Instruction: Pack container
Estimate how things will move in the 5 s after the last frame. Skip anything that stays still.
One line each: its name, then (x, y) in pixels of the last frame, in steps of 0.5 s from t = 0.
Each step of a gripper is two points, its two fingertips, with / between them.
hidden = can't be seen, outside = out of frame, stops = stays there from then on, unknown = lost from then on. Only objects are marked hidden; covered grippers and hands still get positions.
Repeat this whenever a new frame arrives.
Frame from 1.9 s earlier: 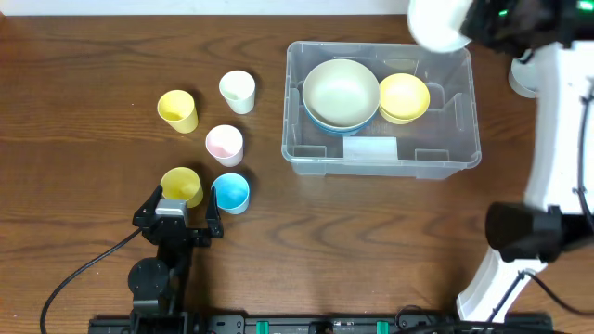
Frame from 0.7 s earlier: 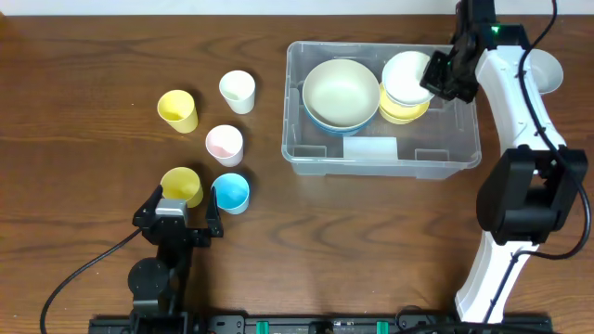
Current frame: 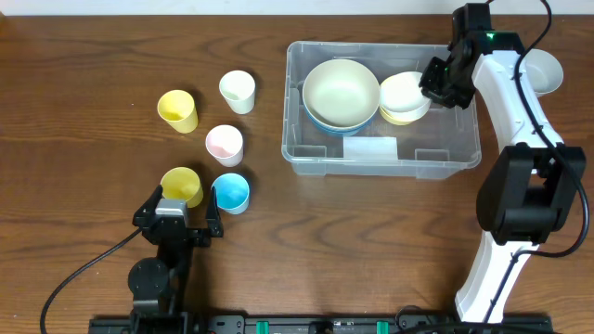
small grey bowl: (536, 73) (536, 73) (536, 73) (536, 73) (536, 73) (536, 73) (536, 73) (536, 73) (535, 74) (533, 75) (535, 89)
robot's right gripper: (425, 95)/(432, 99) (428, 97)/(428, 97) (428, 97)/(428, 98) (416, 92)/(438, 104) (418, 59)/(449, 74) (562, 47)/outside (543, 80)/(572, 111) (536, 81)/(563, 113) (535, 81)/(561, 114) (529, 90)/(555, 122) (532, 106)/(558, 136)

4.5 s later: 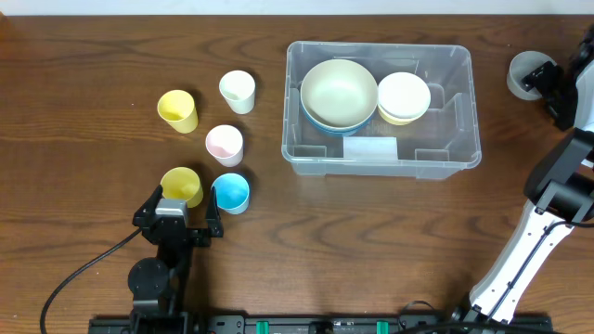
small grey bowl: (533, 75) (535, 90) (538, 105) (547, 109) (565, 38) (441, 35) (415, 66) (408, 86) (406, 93) stops
robot's right gripper: (529, 91)/(555, 123) (532, 108)/(558, 137) (545, 136)/(552, 144) (567, 127)/(568, 128) (575, 55)/(575, 55) (449, 47)/(449, 47) (438, 78)/(438, 78) (431, 95)/(431, 95) (419, 96)/(441, 102) (430, 99)/(430, 99) (432, 98)/(432, 98)

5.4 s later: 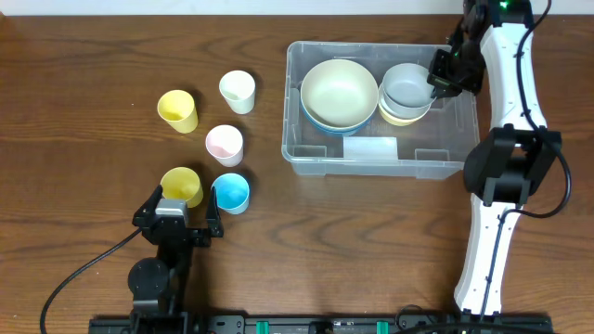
robot's left gripper: (163, 187)/(213, 189) (163, 187)/(213, 189) (163, 187)/(213, 189) (163, 187)/(213, 189) (163, 187)/(213, 189) (163, 187)/(213, 189) (172, 175)/(222, 184) (172, 134)/(224, 146) (137, 168)/(180, 148) (147, 199)/(185, 173) (157, 207)/(181, 189)
robot's right gripper: (432, 96)/(432, 96) (421, 92)/(439, 100) (406, 80)/(436, 94) (470, 24)/(518, 46) (570, 71)/outside (535, 108)/(573, 144) (531, 114)/(569, 149) stops

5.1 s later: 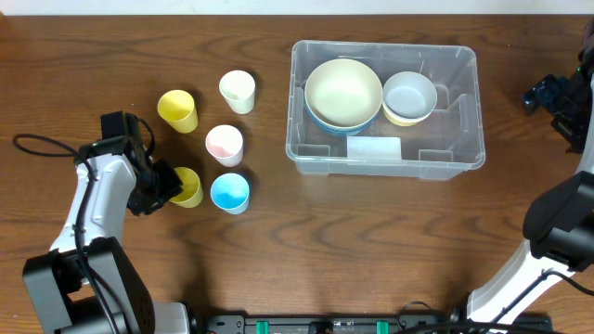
yellow cup: (182, 187) (177, 175) (177, 123) (237, 102) (317, 118) (323, 131) (324, 130) (308, 127) (315, 126) (317, 138) (323, 148)
robot's left gripper: (163, 202)/(175, 194) (168, 199)/(169, 198) (130, 124)/(130, 123) (254, 94)/(255, 94) (298, 113)/(299, 113) (306, 121)/(307, 121) (309, 119)/(310, 119) (293, 115)/(294, 115) (301, 120)/(302, 120) (304, 132)/(305, 132) (301, 134)/(307, 137)

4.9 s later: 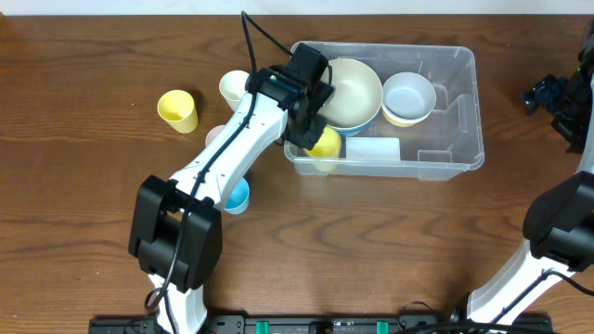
yellow cup: (178, 111) (178, 111) (178, 111) (178, 111) (178, 111) (174, 115) (166, 109) (218, 87) (283, 99) (312, 121) (315, 128)
robot's left gripper: (301, 134)/(307, 137) (299, 116)/(311, 123) (169, 91)/(216, 86) (132, 116)/(173, 99) (133, 132)/(168, 113) (147, 136)/(165, 127) (154, 129)/(155, 129) (172, 67)/(173, 66) (293, 101)/(294, 101) (296, 118)/(296, 118) (299, 122)/(300, 123)

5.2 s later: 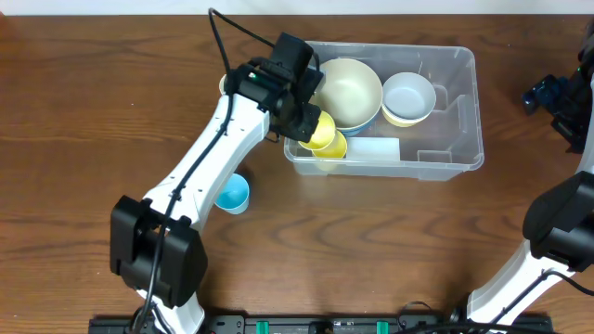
yellow cup: (316, 131) (318, 134) (323, 138) (328, 142) stops
pink cup: hidden hidden hidden hidden hidden hidden (225, 146) (225, 146) (225, 143) (251, 70) (348, 85)
robot's left gripper: (303, 127)/(303, 127) (303, 129)/(304, 129) (305, 133)/(306, 133) (302, 131)/(311, 135) (224, 104)/(265, 110) (150, 145)/(191, 131) (167, 152)/(206, 140) (192, 156)/(228, 148) (210, 153)/(211, 152) (222, 61)/(223, 61) (354, 85)/(355, 86)

